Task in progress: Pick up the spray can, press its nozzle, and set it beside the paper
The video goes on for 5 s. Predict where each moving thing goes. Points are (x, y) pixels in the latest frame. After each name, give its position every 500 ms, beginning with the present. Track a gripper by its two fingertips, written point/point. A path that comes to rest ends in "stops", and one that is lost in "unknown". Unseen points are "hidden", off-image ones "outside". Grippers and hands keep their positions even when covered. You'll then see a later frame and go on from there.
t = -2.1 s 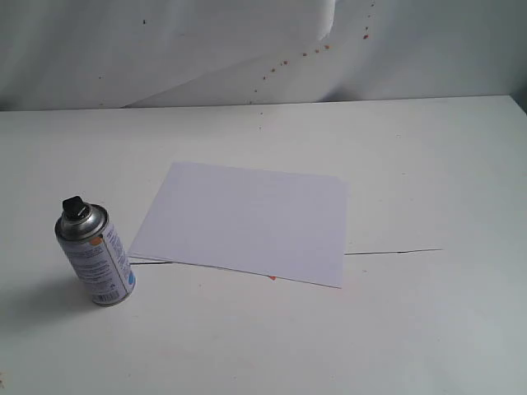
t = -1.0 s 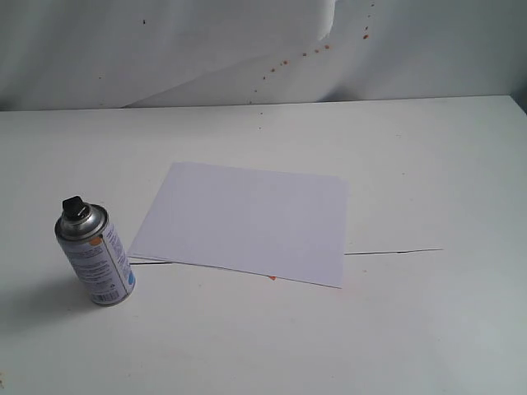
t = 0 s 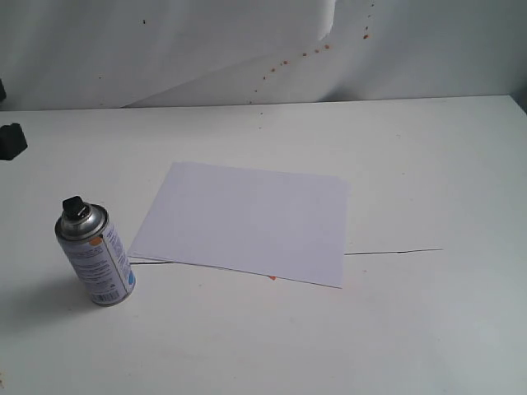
robot's left gripper: outside (12, 118)/(12, 118) (33, 228)/(33, 228) (55, 257)/(55, 257) (57, 259)/(57, 259) (54, 257)/(54, 257) (57, 267)/(57, 267) (48, 272)/(62, 276) (51, 275)/(90, 285) (45, 280)/(108, 298) (47, 273)/(110, 292)

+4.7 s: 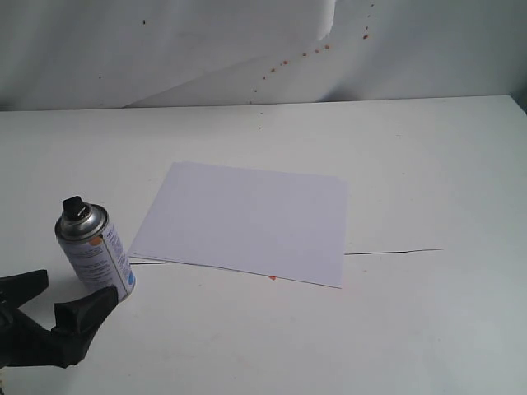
robot's left gripper: (45, 279)/(109, 298) (44, 268)/(108, 285) (42, 265)/(107, 288) (38, 260)/(105, 280) (42, 261)/(108, 281) (51, 255)/(116, 274) (69, 245)/(131, 265) (79, 240)/(139, 261) (81, 236)/(141, 259) (82, 236)/(142, 259) (92, 241)/(131, 256)

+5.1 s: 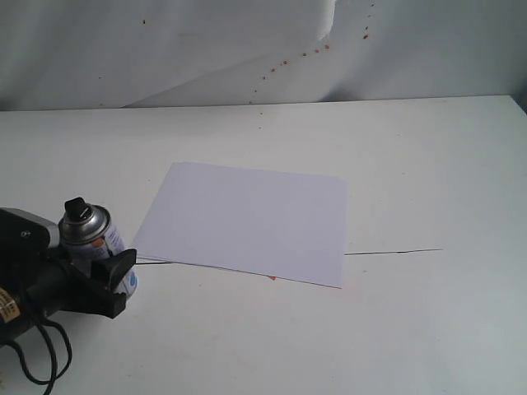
silver spray can with black nozzle: (98, 253) (93, 224) (88, 194) (116, 171) (152, 163) (174, 158) (185, 168) (184, 177) (191, 179) (188, 181) (185, 182)
robot's left gripper: (94, 242)/(133, 258) (87, 233)/(128, 248) (86, 185)/(128, 205) (113, 159)/(147, 192) (155, 146)/(171, 188) (184, 141)/(189, 183) (194, 162)/(196, 201) (189, 168)/(191, 207) (191, 171)/(195, 210) (196, 174)/(198, 212) (188, 171)/(185, 210)

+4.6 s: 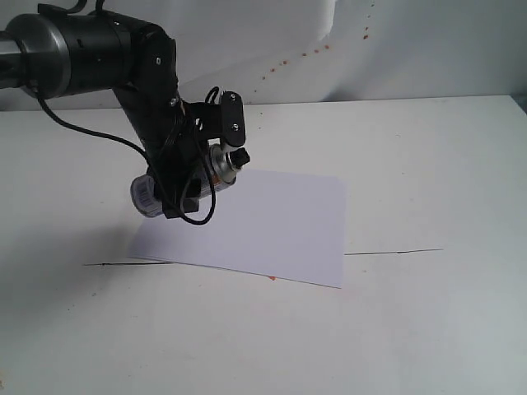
silver spray can with black nozzle: (187, 181) (184, 182) (181, 184) (179, 185) (179, 185) (177, 186) (175, 187) (173, 190) (171, 198) (179, 197) (181, 196)
robot's left gripper: (193, 173)/(193, 212) (188, 171)/(184, 210) (185, 176)/(181, 215) (186, 177)/(182, 216) (186, 177)/(182, 216) (183, 181)/(179, 220) (183, 181)/(178, 220) (182, 186)/(176, 224) (179, 189)/(171, 226) (187, 189)/(179, 226) (191, 186)/(184, 223)
robot's right gripper: outside outside outside (453, 204)/(453, 204) (422, 190)/(422, 190) (375, 141)/(375, 141) (351, 147)/(351, 147) (319, 148)/(319, 148) (304, 157)/(304, 157) (296, 159)/(296, 159) (294, 160)/(294, 160)

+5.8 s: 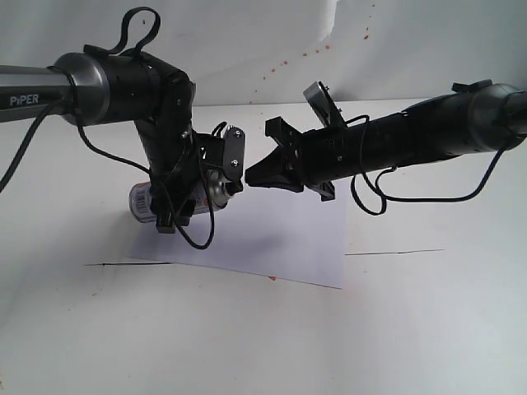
silver spray can with black nozzle: (184, 196) (185, 197) (185, 197) (186, 197) (187, 196) (187, 196) (185, 170) (139, 121) (87, 88) (23, 110) (9, 106)
robot's left gripper: (190, 187)/(183, 225) (192, 189)/(185, 226) (192, 189)/(185, 226) (192, 188)/(185, 225) (193, 188)/(187, 225) (194, 188)/(188, 225) (189, 162)/(197, 198) (167, 88)/(197, 109) (75, 82)/(124, 98) (8, 100)/(65, 111) outside/(51, 100)
robot's right gripper: (283, 157)/(283, 157) (274, 160)/(274, 160) (275, 159)/(275, 159) (273, 160)/(273, 160) (284, 157)/(284, 157) (281, 158)/(281, 158) (374, 130)/(374, 130) (433, 82)/(433, 82) (483, 134)/(483, 134) outside outside

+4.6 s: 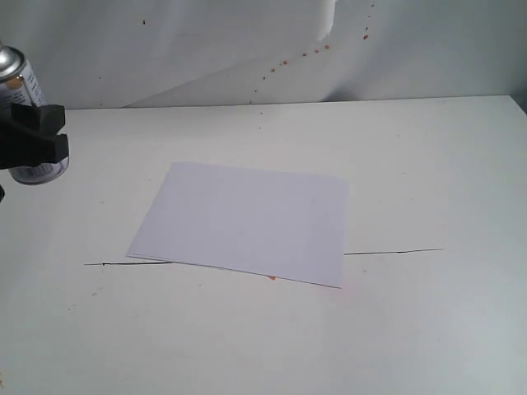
silver spray can with black nozzle: (18, 109) (7, 105) (3, 110) (30, 119) (58, 128) (85, 137) (97, 149) (110, 160) stops
robot's left gripper: (2, 98)/(60, 108) outside/(50, 100) outside/(47, 104) outside/(58, 107) (34, 123)/(87, 131) (71, 133)/(118, 137) (91, 140)/(132, 146) (103, 158)/(142, 163) (103, 160)/(142, 162) (103, 161)/(142, 163) (92, 157)/(148, 159)

